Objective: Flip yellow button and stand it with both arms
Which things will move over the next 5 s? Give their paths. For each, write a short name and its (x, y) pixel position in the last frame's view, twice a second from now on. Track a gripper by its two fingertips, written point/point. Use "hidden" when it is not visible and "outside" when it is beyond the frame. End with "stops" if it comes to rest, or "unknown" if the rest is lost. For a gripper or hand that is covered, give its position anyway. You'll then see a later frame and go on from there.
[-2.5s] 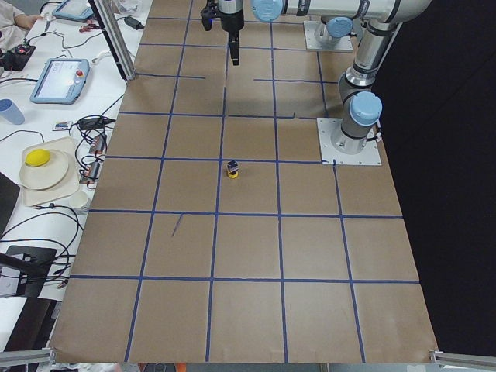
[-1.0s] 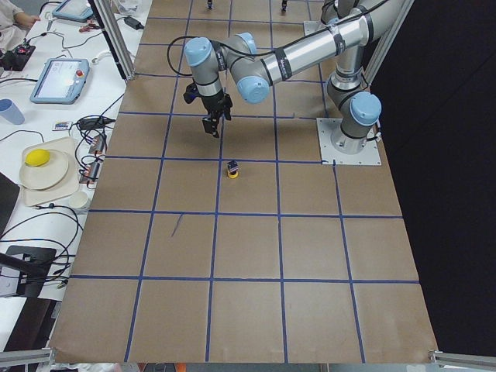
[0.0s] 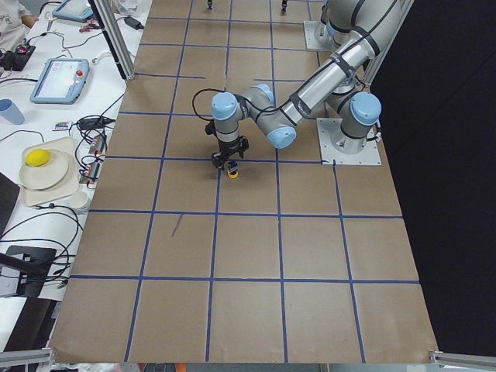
yellow push button with black body: (233, 169) (233, 169) (230, 160) (228, 150) (226, 132) (226, 73) (226, 29) hidden hidden hidden hidden
robot's left gripper: (224, 171)/(242, 159) (227, 174)/(244, 163) (227, 174)/(241, 166) (226, 168)/(234, 164) (225, 138)/(232, 131) (227, 86)/(229, 77) (229, 25)/(229, 14) outside outside stops

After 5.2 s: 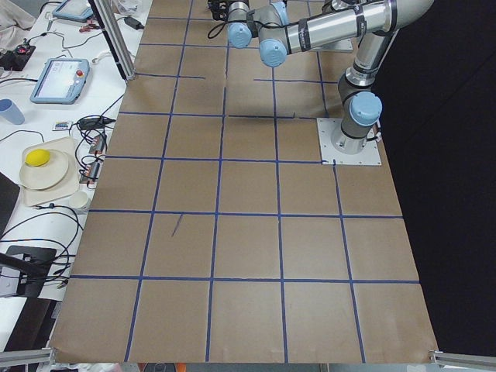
robot's left gripper: outside outside outside (238, 5)/outside (234, 45)/(234, 21) (223, 78)/(225, 60) (221, 80)/(225, 66) (220, 75)/(223, 60) (220, 74)/(221, 59) stops
robot's right gripper: outside outside outside outside outside outside outside outside outside outside (246, 1)/outside

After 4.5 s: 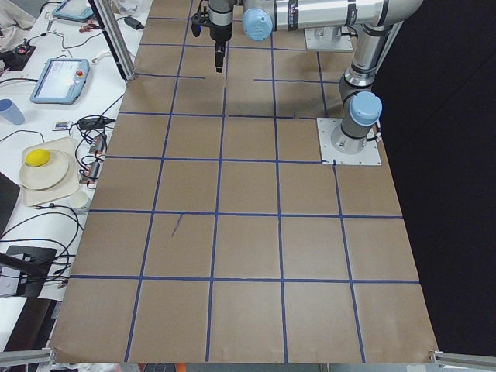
robot's left gripper: (219, 72)/(220, 57) (219, 72)/(220, 57) (218, 72)/(219, 57) (217, 72)/(219, 57) (217, 72)/(219, 57) (217, 72)/(219, 56) (218, 72)/(219, 56) (226, 69)/(225, 53) (231, 63)/(230, 48) (228, 61)/(228, 46) (228, 60)/(228, 44)
robot's right gripper: outside (246, 1)/outside (247, 2)/outside outside outside outside outside outside outside outside outside

